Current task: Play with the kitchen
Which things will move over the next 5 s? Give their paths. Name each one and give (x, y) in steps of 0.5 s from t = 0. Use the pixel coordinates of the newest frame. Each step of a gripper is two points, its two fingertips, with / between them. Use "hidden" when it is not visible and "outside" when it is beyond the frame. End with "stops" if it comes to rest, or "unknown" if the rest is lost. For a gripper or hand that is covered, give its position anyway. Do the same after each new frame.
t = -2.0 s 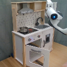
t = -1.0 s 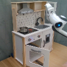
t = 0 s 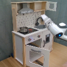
gripper: (42, 15)/(44, 20) (41, 20)/(44, 22) (41, 22)/(45, 24) (42, 24)/(45, 25) (42, 27)/(45, 27) (42, 31)/(45, 30) (42, 33)/(46, 32) (41, 35)/(45, 33) (40, 37)/(44, 35) (38, 37)/(42, 35) (38, 37)/(41, 36)

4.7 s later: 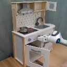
gripper: (38, 37)/(42, 35) (38, 37)/(41, 35) (39, 36)/(39, 36) (39, 36)/(39, 36) (39, 36)/(39, 36) (39, 36)/(39, 36) (39, 36)/(39, 36) (39, 36)/(39, 36) (39, 36)/(39, 36) (39, 36)/(39, 36) (38, 34)/(40, 38)

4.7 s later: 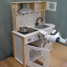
gripper: (39, 36)/(39, 36) (38, 34)/(40, 38) (39, 34)/(41, 38) (40, 33)/(42, 37) (40, 32)/(42, 36) (42, 31)/(44, 34) (43, 29)/(45, 33) (44, 27)/(45, 31) (43, 26)/(44, 31) (42, 27)/(42, 31) (40, 29)/(39, 34)

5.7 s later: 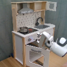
white oven door with window: (37, 58) (37, 58) (37, 58) (37, 58) (37, 58) (37, 58) (37, 58) (37, 57) (37, 56) (37, 54) (36, 53)
gripper: (38, 34)/(36, 39) (36, 40)/(35, 45) (36, 45)/(35, 51) (36, 49)/(35, 56) (36, 51)/(36, 58) (39, 52)/(39, 58) (41, 53)/(41, 59) (43, 51)/(43, 56) (45, 49)/(46, 54) (45, 47)/(46, 52) (43, 46)/(44, 51)

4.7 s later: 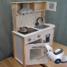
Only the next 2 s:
white oven door with window: (37, 54) (36, 53) (35, 52) (34, 52) (34, 51)
gripper: (44, 47)/(45, 52) (42, 46)/(43, 51) (40, 44)/(41, 49) (39, 42)/(39, 47) (38, 42)/(39, 47)

